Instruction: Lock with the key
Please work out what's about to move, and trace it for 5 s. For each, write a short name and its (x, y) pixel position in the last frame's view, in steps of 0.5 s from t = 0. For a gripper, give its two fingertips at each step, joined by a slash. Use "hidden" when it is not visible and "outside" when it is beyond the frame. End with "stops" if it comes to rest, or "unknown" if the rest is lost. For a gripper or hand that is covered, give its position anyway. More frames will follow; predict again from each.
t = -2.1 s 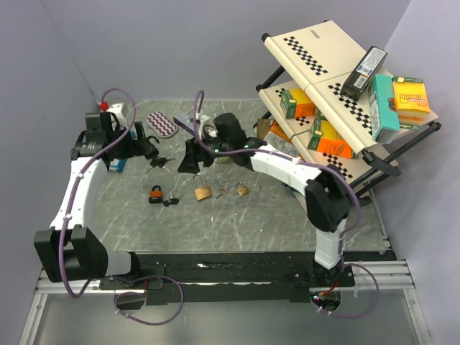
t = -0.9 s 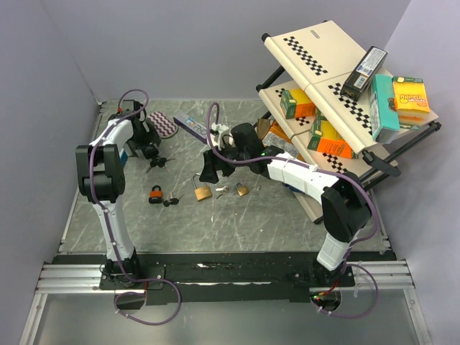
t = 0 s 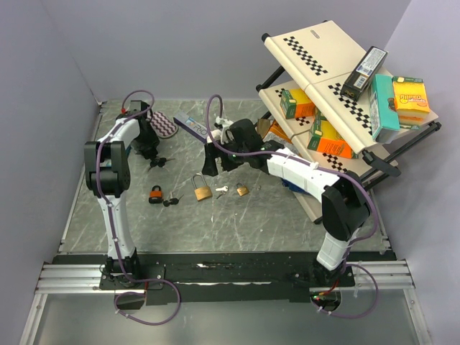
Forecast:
black padlock: (150, 149) (150, 149) (150, 149) (150, 148) (146, 134) (147, 115) (156, 128) (161, 133) (164, 135) (165, 137) (166, 139)
bunch of black-headed keys: (160, 162) (160, 162) (160, 162) (159, 161) (154, 150) (152, 139) (162, 150) (168, 153) (171, 154) (172, 155) (172, 158)
robot's left gripper: (142, 154)/(154, 148) (145, 153)/(156, 148) (145, 153)/(156, 148) (145, 155)/(156, 149) (142, 141)/(154, 134) (140, 123)/(151, 113) (151, 136)/(160, 125) (158, 139)/(165, 127) (160, 141)/(166, 129) (162, 143)/(168, 130) (162, 145)/(167, 132)
robot's right gripper: (203, 172)/(221, 165) (202, 165)/(218, 161) (200, 162)/(215, 161) (201, 163)/(214, 159) (201, 161)/(216, 149) (187, 139)/(201, 129) (160, 138)/(178, 131) (155, 140)/(175, 136) (157, 140)/(173, 137) (159, 140)/(167, 139) (160, 142)/(167, 141)

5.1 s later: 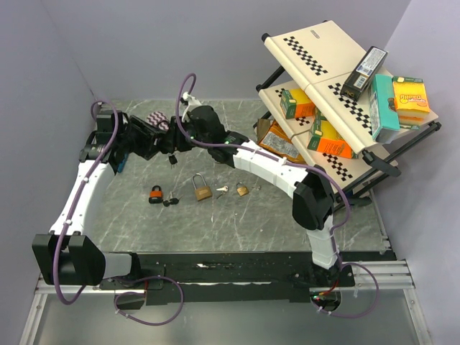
black padlock: (166, 139) (172, 142) (177, 151) (191, 166) (195, 176) (195, 183) (197, 181) (200, 174) (204, 163) (209, 166) (210, 167)
bunch of black-headed keys: (172, 158) (180, 159) (191, 167) (215, 181) (221, 190) (221, 195) (221, 191) (223, 180) (227, 164) (232, 168) (233, 169)
robot's left gripper: (162, 146)/(167, 133) (154, 150)/(161, 128) (147, 144)/(161, 131) (152, 148)/(166, 172) (167, 160)/(173, 183) (177, 161)/(181, 177) (185, 172)/(185, 173) (184, 168)/(185, 169) (191, 165)/(192, 166) (197, 170)/(197, 171) (198, 170)/(198, 171)
robot's right gripper: (160, 143)/(167, 142) (168, 145)/(174, 145) (178, 157)/(182, 156) (197, 171)/(197, 169) (203, 182)/(202, 181) (201, 187)/(200, 186) (202, 186)/(200, 185) (208, 172)/(209, 170) (223, 184)/(223, 164) (220, 190)/(217, 170) (213, 185)/(211, 175)

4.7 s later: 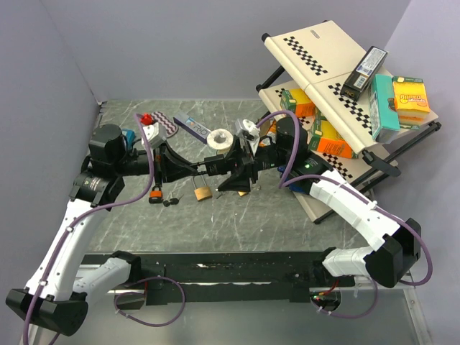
black padlock: (209, 166) (211, 167) (211, 169) (213, 169) (215, 169) (216, 168) (214, 174) (209, 184) (207, 188) (206, 169) (200, 153)
bunch of black-headed keys: (232, 168) (234, 170) (234, 170) (235, 170) (237, 170) (238, 168) (236, 175) (230, 185) (227, 189) (226, 174) (218, 165)
robot's left gripper: (197, 169)/(197, 170) (199, 171)/(199, 172) (202, 172)/(202, 173) (207, 175)/(207, 176) (212, 175)/(212, 175) (216, 171)/(216, 172) (209, 174)/(209, 175) (200, 188)/(201, 189) (201, 189)/(201, 189) (189, 152)/(203, 167) (176, 142)/(187, 132)
robot's right gripper: (217, 188)/(213, 173) (212, 185)/(209, 176) (212, 186)/(209, 178) (212, 187)/(209, 179) (213, 187)/(209, 179) (212, 184)/(208, 176) (215, 189)/(213, 180) (223, 197)/(219, 179) (213, 202)/(210, 189) (210, 187)/(209, 179) (197, 157)/(202, 151)

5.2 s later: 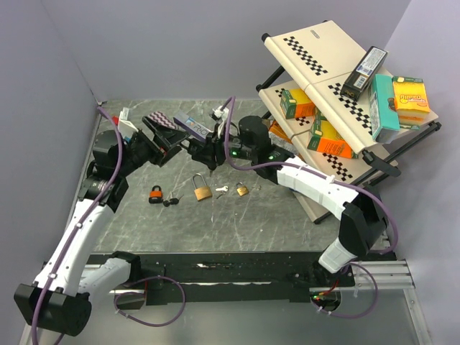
black padlock: (197, 149) (191, 147) (186, 148) (182, 149) (177, 155) (177, 157) (177, 157) (173, 152) (147, 131) (104, 155) (102, 174)
bunch of black-headed keys: (213, 165) (208, 158) (203, 162) (200, 166) (193, 171) (189, 172) (194, 175) (193, 172) (189, 184) (160, 174) (147, 189)
robot's left gripper: (180, 147)/(189, 133) (187, 155)/(193, 137) (186, 151)/(190, 137) (187, 151)/(190, 140) (177, 159)/(182, 148) (180, 160)/(184, 150) (180, 160)/(185, 151) (176, 156)/(182, 147) (146, 132)/(154, 123) (100, 161)/(112, 155) (89, 181)/(102, 175)
robot's right gripper: (192, 156)/(196, 151) (185, 150)/(190, 145) (182, 152)/(187, 147) (181, 156)/(187, 151) (193, 164)/(201, 152) (193, 170)/(198, 159) (187, 168)/(190, 163) (189, 162)/(189, 162) (189, 175)/(189, 175) (150, 167)/(150, 167) (127, 198)/(127, 198)

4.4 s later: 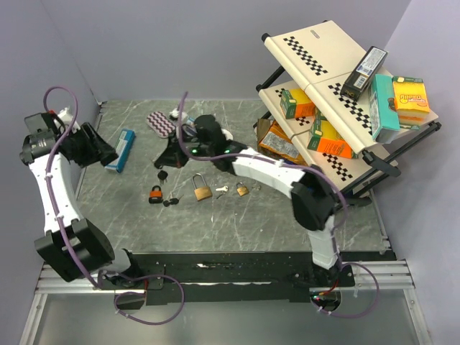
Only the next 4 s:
black padlock: (104, 153) (102, 172) (99, 191) (101, 196) (100, 202) (98, 206) (101, 205) (105, 204) (105, 204)
bunch of black-headed keys: (162, 172) (149, 187) (136, 202) (132, 205) stops
robot's left gripper: (103, 157)/(114, 149) (90, 179)/(103, 174) (95, 195)/(108, 189) (98, 200)/(111, 195) (96, 206)/(109, 202) (91, 213)/(104, 209) (95, 210)/(108, 208) (93, 208)/(115, 206) (83, 166)/(109, 167)
robot's right gripper: (156, 163)/(156, 163) (127, 194)/(127, 194) (129, 199)/(129, 199) (130, 198)/(135, 196) (123, 199)/(136, 192) (127, 194)/(138, 182) (142, 191)/(152, 178) (152, 187)/(161, 176) (178, 153)/(189, 143)

